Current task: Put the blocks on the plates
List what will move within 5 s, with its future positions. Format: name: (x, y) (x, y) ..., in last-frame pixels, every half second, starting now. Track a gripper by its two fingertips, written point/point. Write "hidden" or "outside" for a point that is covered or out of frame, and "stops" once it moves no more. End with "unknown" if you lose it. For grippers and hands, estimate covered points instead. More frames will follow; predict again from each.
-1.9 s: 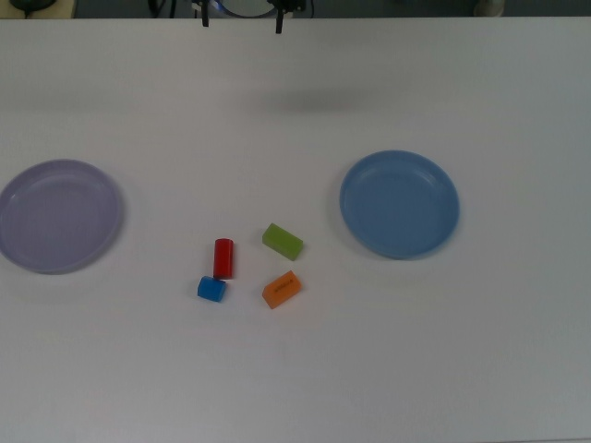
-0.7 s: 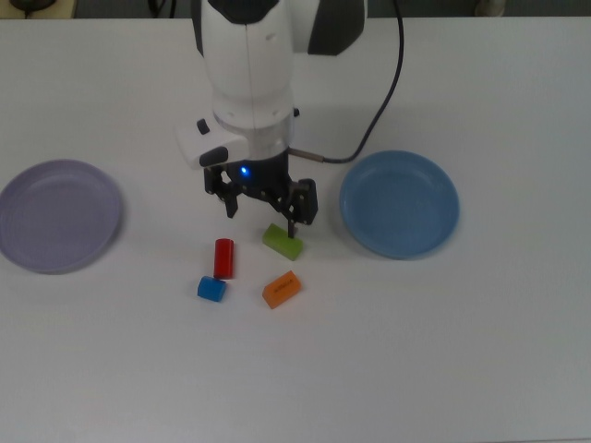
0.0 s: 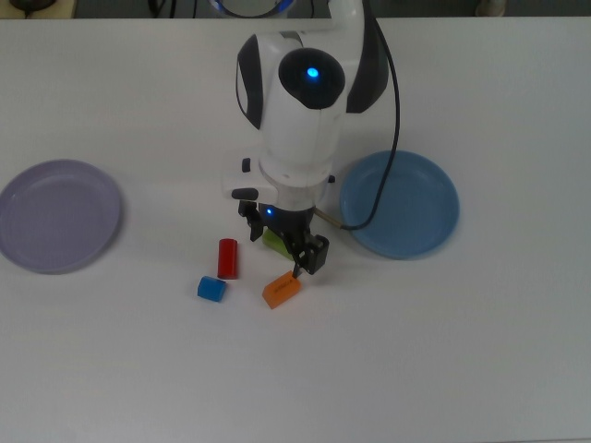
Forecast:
orange block: (282, 290) (282, 290) (278, 289) (290, 276) (350, 240) (384, 222) (388, 219) stops
green block: (283, 242) hidden hidden (283, 242) (283, 242) (283, 242) (283, 242) (283, 242) (283, 242) (283, 243) (296, 231)
gripper: (258, 240)/(297, 273) (267, 266)/(302, 296) (274, 283)/(289, 295) (276, 269)/(293, 279) (332, 234)/(353, 235) (380, 217)/(399, 214) (373, 219)/(397, 215) (332, 229)/(382, 221) (257, 247)/(304, 223) (261, 250)/(287, 233) (268, 239)/(282, 229)

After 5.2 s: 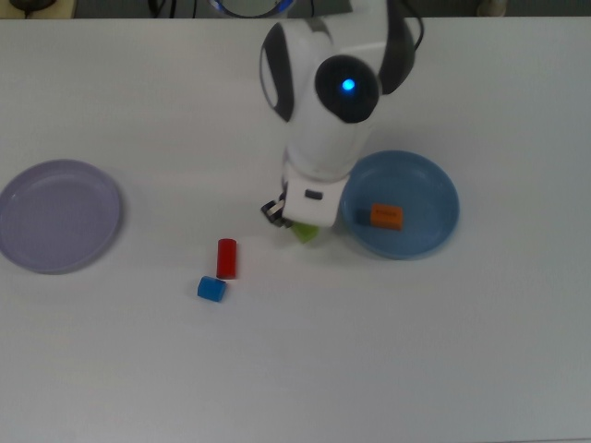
green block: (301, 225) (388, 198) (412, 198) stops
red cylinder block: (226, 258) (225, 258) (226, 258) (226, 258) (226, 258) (226, 258) (215, 259) (153, 248) (58, 226) (39, 223) (31, 223)
gripper: (282, 226)/(297, 217) (376, 189)/(394, 187) (400, 192)/(417, 189) (385, 197)/(424, 191) (273, 216)/(328, 222) (203, 246)/(253, 257) (210, 266)/(231, 270) (161, 258)/(181, 263) (46, 228)/(65, 235) (30, 224)/(49, 230) (10, 219)/(49, 230)

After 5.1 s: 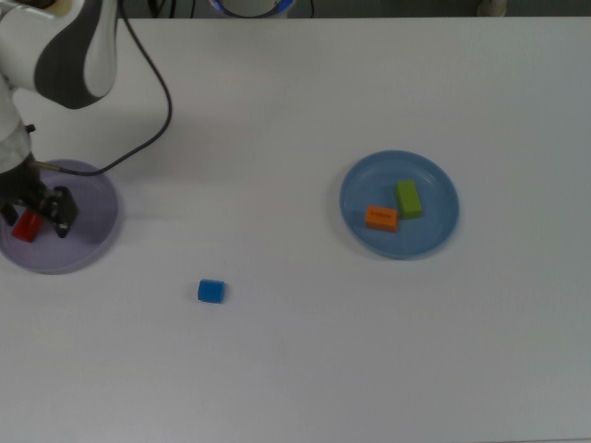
blue cube block: (211, 291) (211, 291) (211, 291) (213, 292) (187, 291) (86, 223) (68, 209) (76, 211) stops
gripper: (14, 222)/(62, 233) (140, 245)/(198, 247) (179, 283)/(234, 287) (201, 291)/(225, 292) (177, 290)/(201, 292) (72, 221)/(96, 223) (46, 203)/(70, 205) (46, 208)/(83, 210) (96, 192)/(157, 197) (152, 150)/(216, 157) (196, 111)/(264, 116)

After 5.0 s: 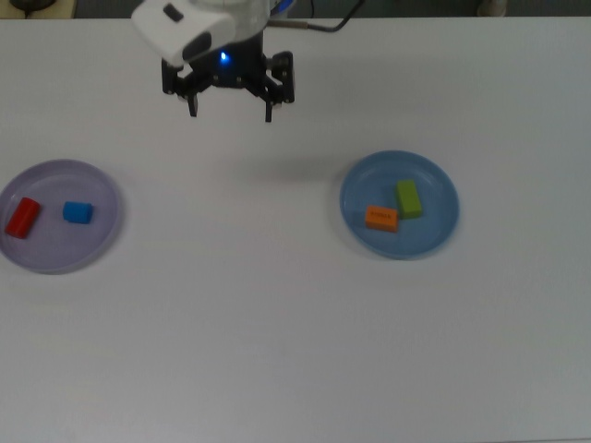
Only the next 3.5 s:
gripper: (196, 111)/(264, 116) (189, 47)/(260, 54) (180, 56)/(251, 63) stops

